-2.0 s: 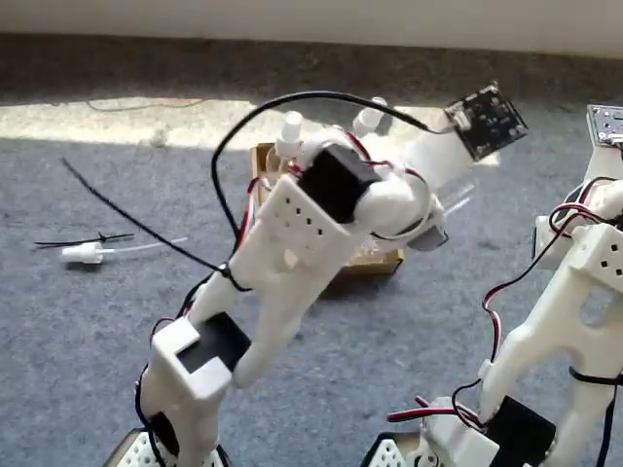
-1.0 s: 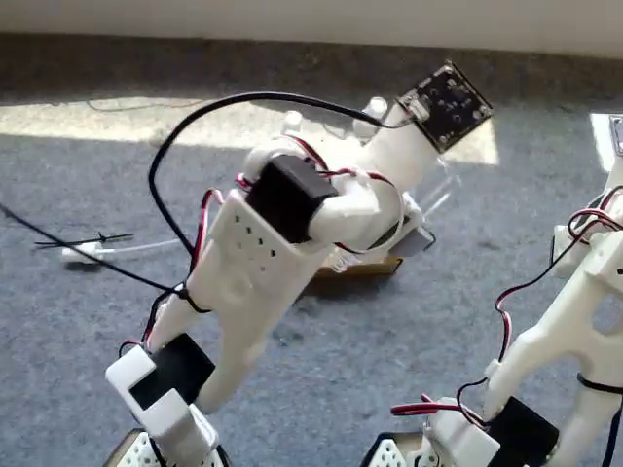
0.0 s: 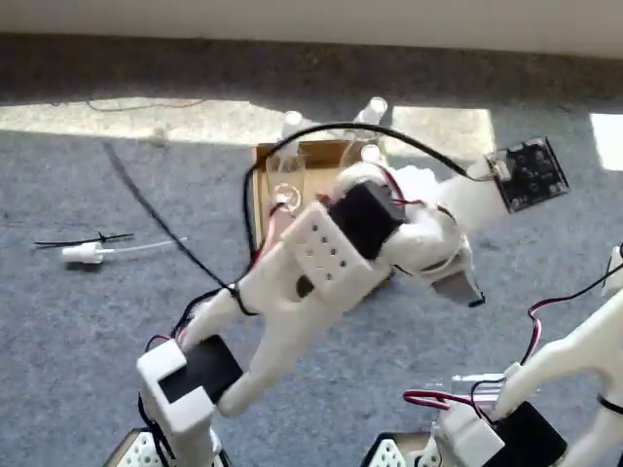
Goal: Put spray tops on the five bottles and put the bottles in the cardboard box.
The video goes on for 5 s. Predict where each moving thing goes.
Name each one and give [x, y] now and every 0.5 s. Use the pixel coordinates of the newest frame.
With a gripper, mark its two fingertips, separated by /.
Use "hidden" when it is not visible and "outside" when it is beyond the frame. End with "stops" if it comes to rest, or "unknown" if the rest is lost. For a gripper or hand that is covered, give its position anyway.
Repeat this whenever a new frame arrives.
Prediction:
left gripper: [428, 238]/[483, 301] [165, 178]/[257, 201] [111, 228]/[205, 258] [117, 236]/[208, 268] [119, 239]/[210, 269] [127, 249]/[216, 275] [131, 253]/[223, 267] [140, 260]/[228, 268] [137, 258]/[223, 263] [133, 256]/[218, 257] [132, 257]/[216, 256]
right gripper: [605, 282]/[621, 302] [542, 305]/[587, 298] [520, 371]/[554, 358] [537, 399]/[572, 383] [533, 394]/[572, 377] [515, 329]/[568, 320] [444, 304]/[489, 297] [412, 305]/[437, 298] [408, 310]/[434, 301] [405, 315]/[430, 305] [403, 317]/[428, 307]

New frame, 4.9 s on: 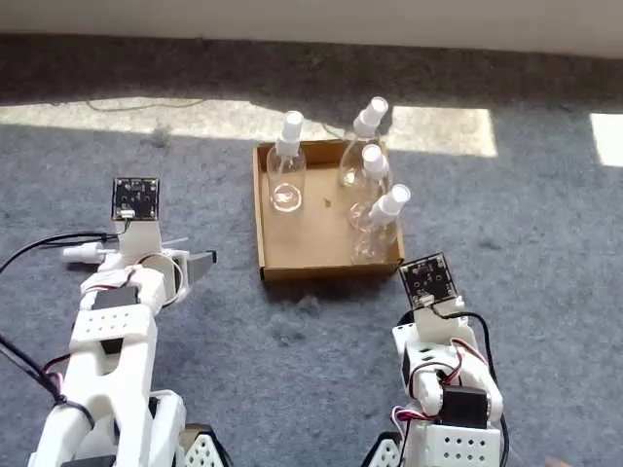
right gripper: [403, 317]/[428, 307] [403, 317]/[428, 307] [403, 317]/[428, 307] [403, 317]/[428, 307] [405, 324]/[429, 311] [458, 322]/[494, 302] [503, 306]/[546, 283] [505, 291]/[547, 271] [492, 303]/[537, 283] [479, 319]/[530, 297] [471, 315]/[516, 295]

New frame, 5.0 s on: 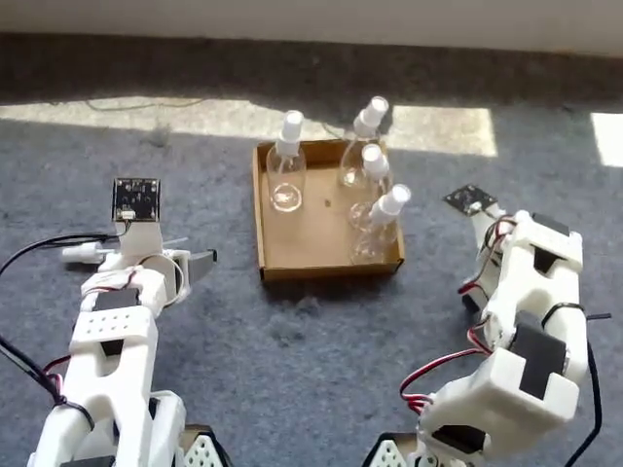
white spray top with tube: [105, 251] [105, 251] [105, 251] [105, 251] [105, 251] [110, 255] [114, 258] [139, 279] [174, 311] [191, 323] [197, 323]
left gripper: [132, 257]/[216, 255] [132, 257]/[216, 255] [68, 248]/[149, 234] [57, 263]/[114, 227] [60, 277]/[103, 234] [76, 270]/[113, 242] [93, 263]/[122, 250] [130, 266]/[155, 270] [168, 285]/[190, 297] [183, 298]/[205, 310] [191, 300]/[216, 311]
right gripper: [471, 315]/[516, 295] [469, 311]/[516, 292] [473, 290]/[514, 274] [446, 303]/[487, 284] [429, 310]/[471, 290] [429, 312]/[470, 291] [428, 314]/[470, 293] [427, 316]/[469, 294] [426, 320]/[467, 298] [424, 324]/[466, 302] [423, 325]/[465, 303]

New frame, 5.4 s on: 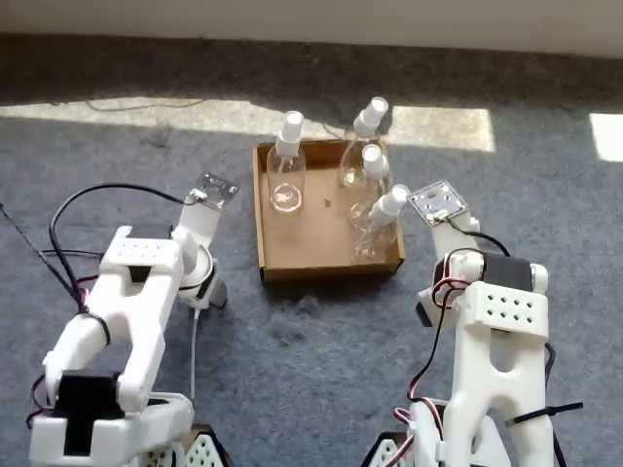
clear plastic bottle: [484, 342] [484, 342] [404, 292] [361, 289] [317, 287] [303, 284] [308, 280] [313, 276] [319, 274] stops
white spray top with tube: [198, 321] [193, 315] hidden hidden [231, 152] [245, 158] [270, 167] [294, 177] [301, 228] [306, 257] [311, 255]
left gripper: [195, 299]/[221, 307] [195, 288]/[219, 297] [152, 222]/[178, 231] [177, 178]/[211, 186] [201, 133]/[245, 141] [227, 123]/[272, 132] [253, 134]/[296, 147] [279, 145]/[319, 161] [282, 177]/[321, 196] [281, 196]/[320, 216] [275, 197]/[313, 216]
right gripper: [423, 325]/[465, 303] [423, 325]/[465, 303] [378, 309]/[415, 280] [328, 296]/[362, 268] [279, 282]/[310, 255] [262, 275]/[293, 248] [267, 272]/[299, 245] [273, 269]/[305, 242] [280, 266]/[314, 239] [285, 264]/[320, 236] [286, 264]/[321, 235]

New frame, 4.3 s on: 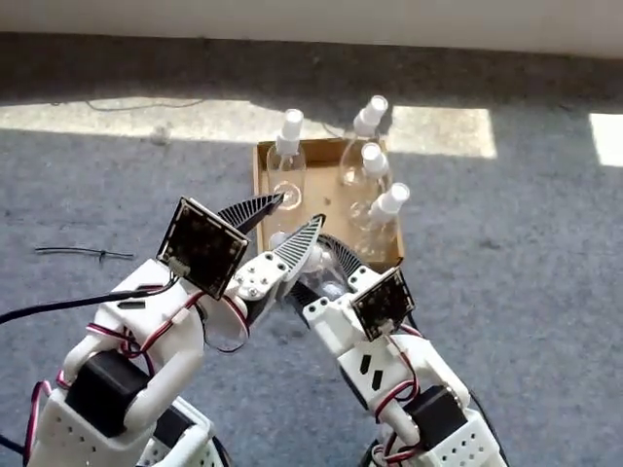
clear plastic bottle: [322, 273] [322, 274] [322, 274] [321, 274] [321, 275] [321, 276] [321, 277] [322, 277] [318, 266] [309, 222] [300, 178]
white spray top with tube: [305, 258] [309, 256] [314, 254] [311, 250] [309, 250] [306, 250] [306, 253] [307, 255] [306, 242] [301, 191] [296, 141]
left gripper: [283, 196]/[322, 216] [277, 196]/[316, 216] [271, 197]/[309, 216] [274, 179]/[312, 198] [270, 187]/[309, 207] [265, 192]/[303, 211] [263, 197]/[300, 215] [251, 201]/[290, 220] [213, 191]/[255, 206] [159, 238]/[190, 244] [105, 284]/[125, 282]
right gripper: [285, 265]/[319, 236] [286, 264]/[320, 235] [286, 264]/[321, 234] [285, 262]/[320, 235] [283, 264]/[318, 237] [282, 265]/[316, 239] [282, 265]/[315, 241] [283, 263]/[316, 239] [282, 249]/[317, 228] [273, 199]/[316, 184] [264, 150]/[314, 140]

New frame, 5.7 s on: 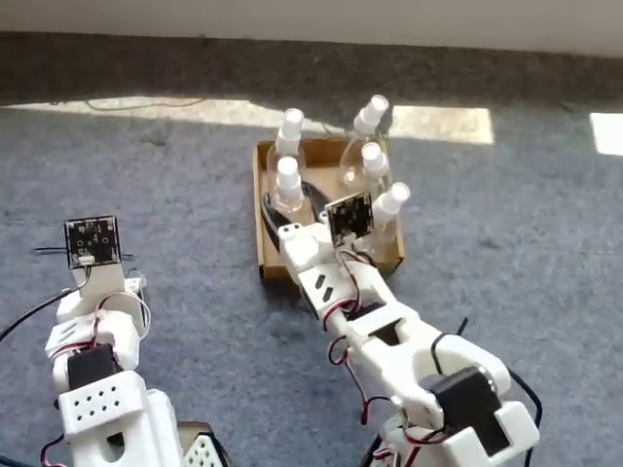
clear plastic bottle: [293, 216] [293, 224] [294, 223] [295, 219] [290, 223] [290, 224] [298, 228] hidden [298, 228] stops
white spray top with tube: [289, 184] [289, 192] [291, 191] [294, 189] [284, 195] [284, 196] [301, 197] hidden hidden [301, 197] [301, 197]
left gripper: [105, 285]/[125, 283] [105, 285]/[125, 283] [105, 285]/[125, 283] [106, 285]/[126, 283] [110, 286]/[129, 285] [110, 286]/[129, 285] [110, 286]/[129, 285] [110, 286]/[129, 285] [114, 288]/[134, 287] [119, 286]/[138, 286] [118, 283]/[137, 283]
right gripper: [266, 194]/[302, 182] [266, 200]/[301, 190] [267, 200]/[303, 188] [270, 199]/[308, 182] [262, 204]/[300, 184] [260, 205]/[303, 183] [261, 202]/[315, 177] [249, 148]/[311, 123] [273, 117]/[325, 96] [358, 205]/[369, 204] [390, 251]/[400, 251]

